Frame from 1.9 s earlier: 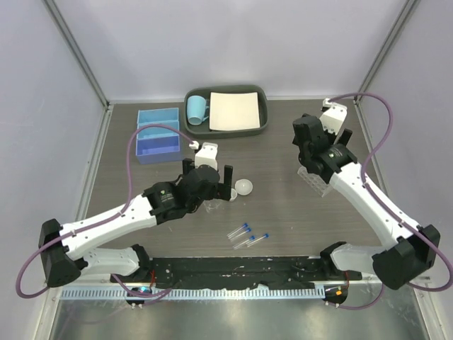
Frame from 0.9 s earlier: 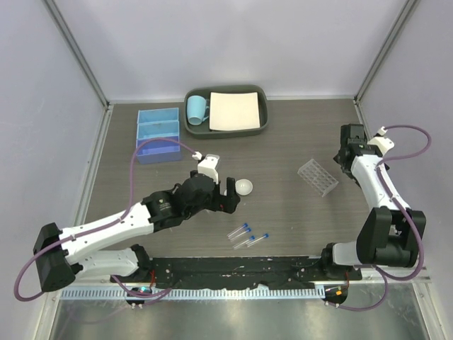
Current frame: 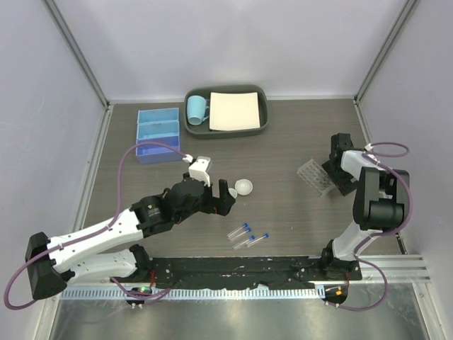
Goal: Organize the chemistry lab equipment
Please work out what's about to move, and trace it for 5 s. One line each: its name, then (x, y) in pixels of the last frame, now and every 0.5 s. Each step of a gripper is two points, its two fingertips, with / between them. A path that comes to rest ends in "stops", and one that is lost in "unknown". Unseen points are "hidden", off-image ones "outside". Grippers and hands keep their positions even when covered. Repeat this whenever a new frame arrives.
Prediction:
clear test tube rack: (316, 177) (307, 176) (300, 174) stops
robot's left gripper: (210, 193)/(234, 199) (208, 194)/(232, 200) (207, 197)/(231, 202) (217, 209)/(239, 221) (241, 230)/(254, 243) (247, 232)/(258, 244) (243, 236)/(254, 246) (237, 239)/(245, 248) (235, 243)/(242, 249) (237, 245)/(239, 247) (237, 248)/(239, 250)
robot's right gripper: (330, 175)/(344, 193) (313, 167)/(327, 184) (306, 162)/(319, 179) (328, 143)/(346, 162) (309, 151)/(333, 164) (307, 163)/(331, 173) (306, 163)/(330, 173) (303, 163)/(327, 173) (299, 163)/(323, 173) (297, 166)/(321, 175) (296, 168)/(321, 178)

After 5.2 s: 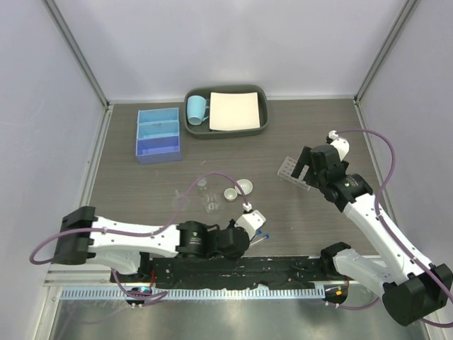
blue-capped test tube: (251, 237) (255, 230) (264, 226) (270, 226) (270, 222) (271, 221) hidden hidden hidden hidden hidden
robot's left gripper: (243, 243)/(245, 245) (245, 236)/(247, 238) (255, 232)/(256, 235) (259, 229)/(260, 232) (261, 226)/(261, 229) (262, 227)/(262, 230) (257, 210)/(264, 228) (221, 187)/(242, 199) (209, 200)/(229, 211) stops
robot's right gripper: (297, 170)/(321, 179) (273, 193)/(289, 193) (271, 214)/(279, 213) (271, 214)/(276, 214) (272, 214)/(275, 214) (273, 214)/(274, 214) (273, 212)/(274, 212) (282, 176)/(285, 177) (285, 154)/(287, 155) (285, 152)/(287, 153) (289, 155)/(291, 156)

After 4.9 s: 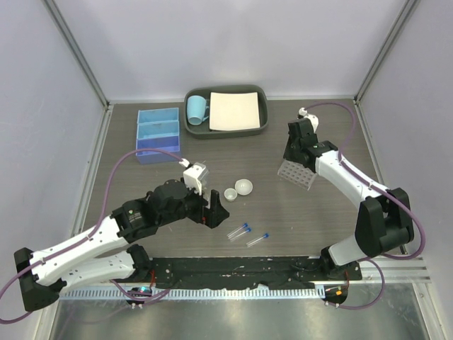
robot's left gripper: (208, 203)/(229, 213) (208, 203)/(229, 213) (208, 203)/(229, 213) (208, 203)/(228, 213) (208, 203)/(229, 213) (208, 203)/(229, 213) (213, 209)/(234, 221) (234, 228)/(251, 241) (254, 238)/(265, 250) (255, 239)/(264, 250) (251, 235)/(259, 244)
robot's right gripper: (288, 154)/(291, 155) (288, 158)/(290, 158) (287, 162)/(289, 163) (285, 164)/(288, 164) (283, 164)/(287, 164) (279, 165)/(291, 166) (277, 164)/(293, 165) (280, 177)/(298, 177) (287, 189)/(305, 190) (285, 193)/(302, 194) (284, 195)/(301, 196)

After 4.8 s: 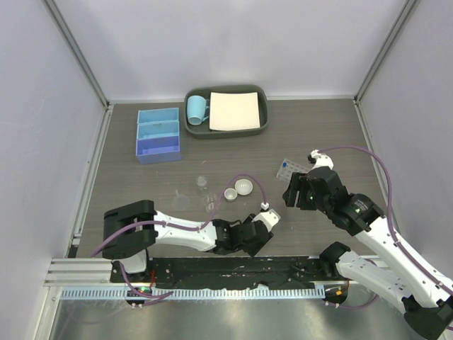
blue-capped test tube: hidden hidden (249, 239) (251, 232) (254, 231) (252, 232) (251, 232) hidden hidden hidden hidden
robot's left gripper: (251, 235)/(260, 244) (254, 237)/(258, 241) (248, 240)/(249, 241) (251, 232)/(251, 233) (252, 233)/(252, 233) (250, 230)/(250, 231) (247, 231)/(247, 232) (247, 231)/(247, 231) (247, 230)/(247, 231) (248, 222)/(250, 229) (212, 184)/(228, 186)
robot's right gripper: (284, 196)/(301, 197) (283, 195)/(300, 196) (285, 194)/(302, 195) (271, 218)/(283, 216) (259, 225)/(268, 222) (254, 230)/(260, 228) (251, 230)/(256, 228) (251, 228)/(256, 226) (251, 226)/(253, 225) (251, 220)/(253, 220) (264, 198)/(267, 198)

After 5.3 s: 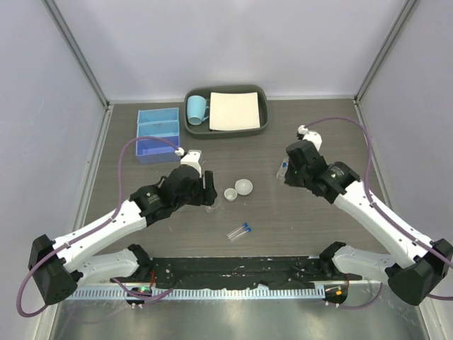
robot's left gripper: (199, 191)/(216, 193) (194, 200)/(210, 202) stops
robot's right gripper: (287, 176)/(290, 176) (295, 165)/(298, 165) (292, 163)/(295, 164) (291, 170)/(294, 170) (291, 171)/(294, 171) (291, 169)/(294, 170) (290, 163)/(293, 163) (291, 164)/(294, 164) (291, 166)/(294, 166) (290, 172)/(293, 172) (287, 173)/(296, 174)

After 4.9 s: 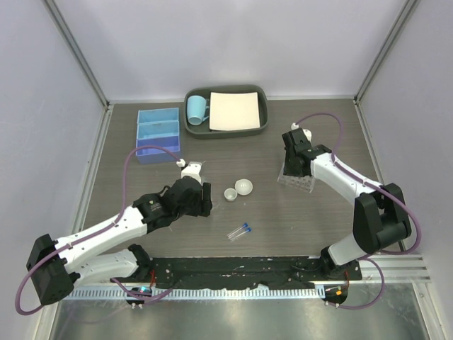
blue-capped test tube: (237, 230) (237, 230) (237, 230) (237, 230) hidden hidden hidden hidden hidden hidden (251, 229)
robot's left gripper: (196, 202)/(211, 205) (202, 205)/(217, 209) (221, 217)/(232, 223) (226, 220)/(236, 225) (229, 222)/(238, 227) (230, 221)/(238, 226) (229, 223)/(238, 228) (230, 225)/(237, 230) (234, 227)/(235, 228) (233, 221)/(235, 222) (248, 234)/(249, 235)
robot's right gripper: (289, 173)/(294, 174) (285, 173)/(298, 174) (279, 182)/(293, 182) (278, 193)/(292, 192) (277, 194)/(291, 193) (276, 194)/(289, 193) (275, 195)/(289, 194) (275, 197)/(289, 196) (275, 198)/(288, 197) (273, 200)/(287, 199) (266, 221)/(276, 218)

